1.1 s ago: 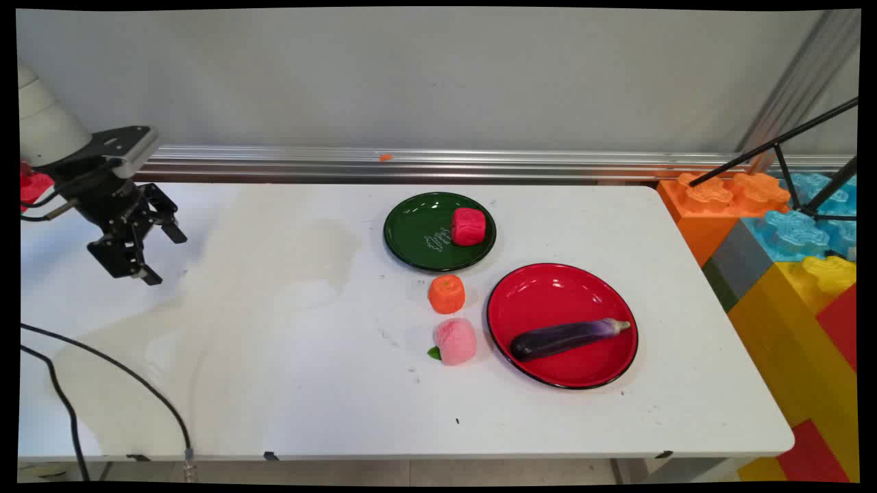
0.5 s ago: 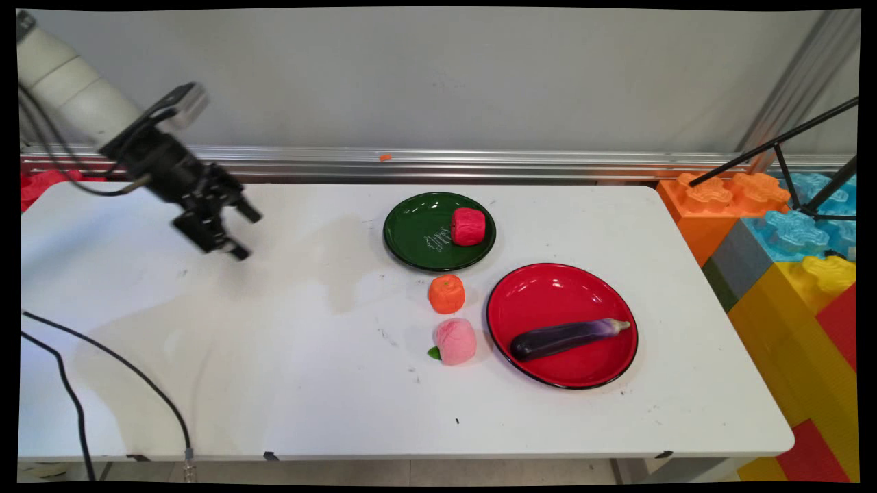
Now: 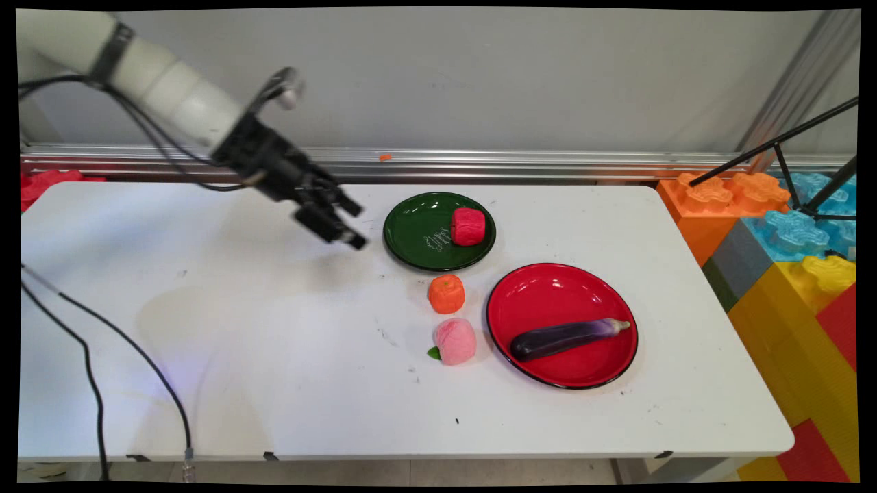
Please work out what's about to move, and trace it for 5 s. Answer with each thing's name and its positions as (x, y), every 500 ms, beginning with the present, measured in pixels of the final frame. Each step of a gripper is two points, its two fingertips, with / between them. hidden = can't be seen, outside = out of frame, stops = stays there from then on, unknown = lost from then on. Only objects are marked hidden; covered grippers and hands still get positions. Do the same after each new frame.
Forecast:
purple eggplant: (566, 337) (566, 337) (566, 337) (566, 337) (566, 337) (566, 337) (567, 335) (573, 330) (580, 319) (591, 293) (592, 274)
robot gripper: (362, 245)/(358, 212) (456, 257)/(446, 228) (499, 293)/(489, 264) (530, 327)/(520, 296) (538, 349)/(529, 316) (534, 361)/(527, 326) (532, 360)/(527, 329) (533, 350)/(530, 325) (536, 336)/(533, 315) (541, 312)/(537, 291) (537, 294)/(534, 272)

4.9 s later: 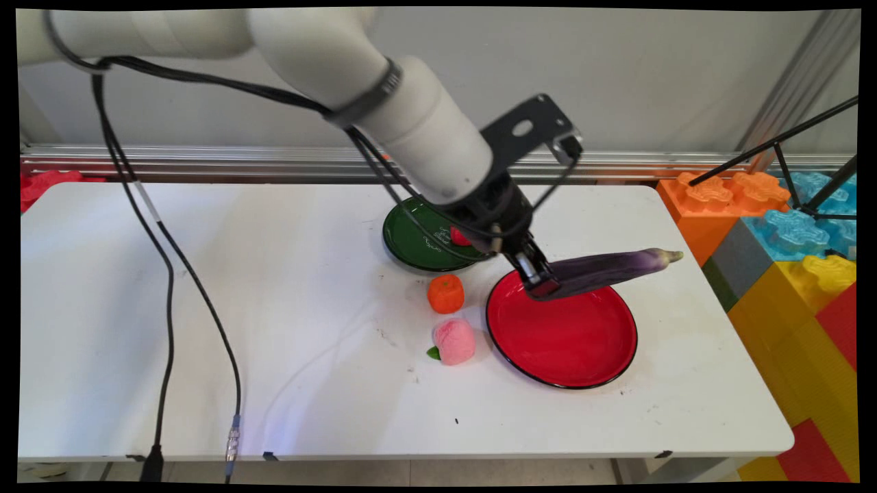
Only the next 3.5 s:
purple eggplant: (600, 271) (540, 293) (479, 315) (422, 340) (390, 357) (379, 361) (389, 358) (395, 356)
robot gripper: (545, 292)/(541, 270) (481, 307)/(484, 286) (417, 323)/(427, 303) (359, 339)/(376, 320) (327, 346)/(349, 330) (322, 347)/(344, 331) (334, 344)/(356, 329) (342, 349)/(365, 320)

